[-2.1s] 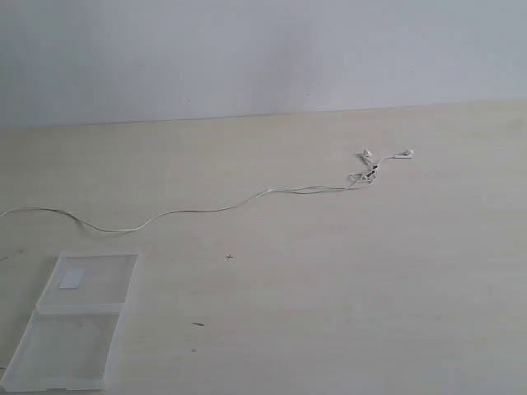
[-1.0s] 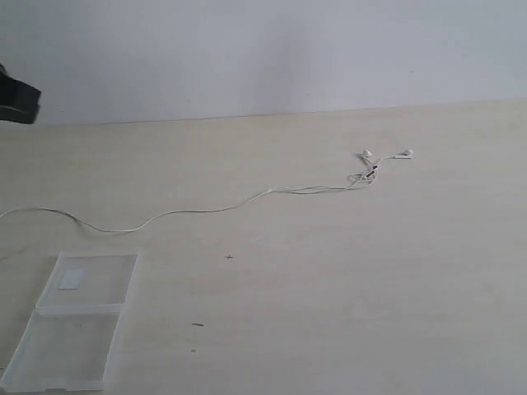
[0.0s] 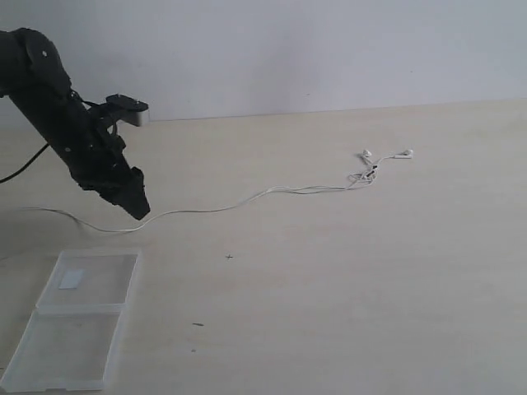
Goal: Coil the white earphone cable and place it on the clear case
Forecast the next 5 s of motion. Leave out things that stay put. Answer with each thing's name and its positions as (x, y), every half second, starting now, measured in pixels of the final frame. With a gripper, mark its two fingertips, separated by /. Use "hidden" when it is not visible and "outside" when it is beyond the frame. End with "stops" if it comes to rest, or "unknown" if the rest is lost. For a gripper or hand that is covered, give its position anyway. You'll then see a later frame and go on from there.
white earphone cable: (239, 202) (239, 202) (239, 202) (232, 192) (221, 173) (210, 155) (140, 86) (38, 148) (45, 190) (41, 219) (8, 253)
robot's left gripper: (124, 201)/(147, 215) (127, 199)/(148, 219) (120, 207)/(140, 229) (118, 226)/(136, 248) (125, 228)/(127, 231) (128, 166)/(129, 167) outside outside stops

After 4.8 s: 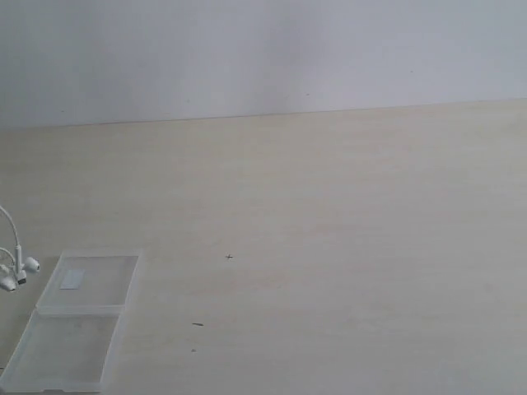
white earphone cable: (7, 251) (10, 256) (14, 260) (20, 284) (72, 246) (69, 253) (18, 325) (86, 189) (63, 213) (39, 237) (40, 248)
robot's right gripper: outside outside outside (234, 52)/(255, 35) (89, 190)/(131, 140) (72, 204)/(114, 147) (39, 212)/(88, 151) outside/(8, 184) outside/(2, 210) outside/(25, 200) outside/(26, 200)

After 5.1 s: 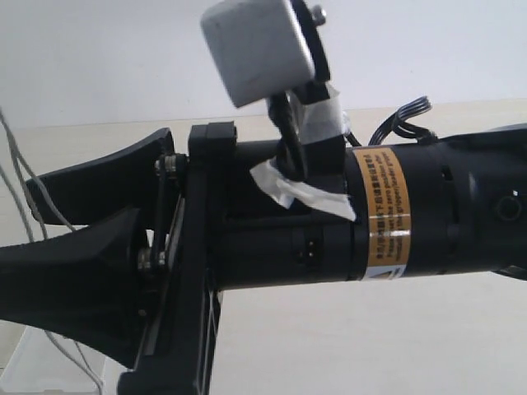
white earphone cable: (41, 247) (54, 226) (40, 262) (45, 251) (60, 225) (72, 211) (113, 212) (176, 215) (239, 218) (181, 190) (182, 178)
robot's right gripper: outside/(27, 200) outside/(36, 199) outside/(33, 203) outside/(34, 190) (5, 227)/(8, 223) (26, 218)/(27, 218) (52, 159)/(53, 159) (95, 50)/(96, 50) (110, 55)/(111, 54) (112, 22)/(113, 22) outside

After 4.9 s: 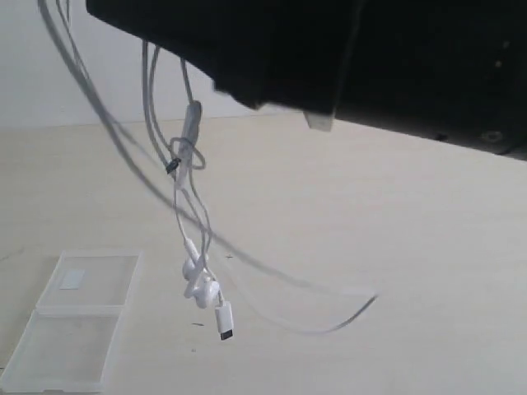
white earphone cable: (185, 185) (168, 151) (170, 157) (176, 157) (169, 156) (159, 156) (156, 160) (160, 154) (147, 179) (139, 274) (130, 284)
robot's left gripper: outside outside outside (30, 97)/(35, 148) (69, 97)/(84, 172) (98, 98)/(122, 170) (111, 86)/(127, 154) (112, 84)/(125, 156) (115, 81)/(117, 158) (121, 134)/(132, 198) (119, 133)/(122, 193)
robot's right gripper: outside outside outside outside outside outside outside outside outside (111, 228)/(111, 227) (81, 156)/(82, 156)

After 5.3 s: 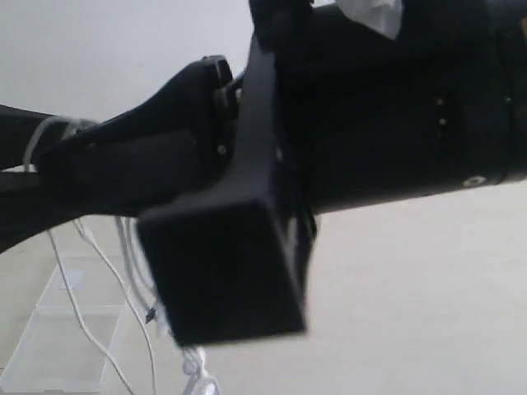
white earphone cable: (124, 276) (96, 257) (81, 260) (72, 281) (70, 279) (67, 277) (71, 277) (86, 278) (99, 271) (103, 266) (106, 261)
robot's left gripper: (85, 135)/(106, 191) (59, 119)/(80, 146) (56, 111)/(70, 125) (77, 111)/(107, 145) (88, 117)/(119, 173) (50, 95)/(105, 139) (78, 120)/(118, 195) (68, 149)/(94, 251) (39, 133)/(69, 181) (38, 133)/(73, 178) (10, 121)/(55, 175)
robot's right gripper: (51, 171)/(52, 171) (24, 189)/(25, 188) outside outside outside outside outside (20, 190)/(21, 189) (43, 182)/(44, 182) (66, 172)/(67, 172) (69, 165)/(69, 165)

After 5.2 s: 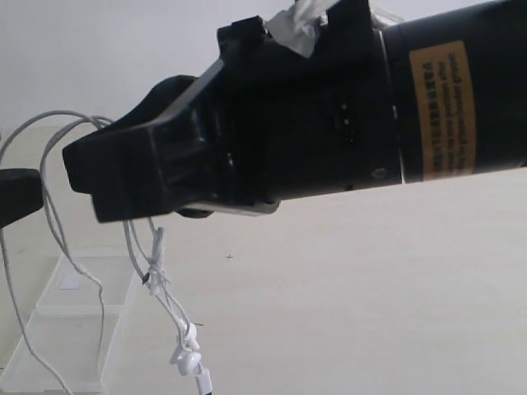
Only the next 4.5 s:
white earphone cable: (107, 259) (112, 259) (130, 235) (151, 183) (148, 146) (136, 135) (123, 137) (126, 129) (119, 135) (119, 129)
robot's left gripper: (3, 130)/(46, 191) outside/(29, 178) outside/(17, 148) outside/(15, 121) outside/(27, 121) outside/(12, 75) (5, 82)/(27, 115) (11, 93)/(33, 134) (62, 104)/(98, 153) (99, 98)/(128, 138)
robot's right gripper: (70, 163)/(71, 163) (72, 160)/(73, 160) (87, 140)/(88, 140) (92, 52)/(93, 52) outside outside outside outside outside outside

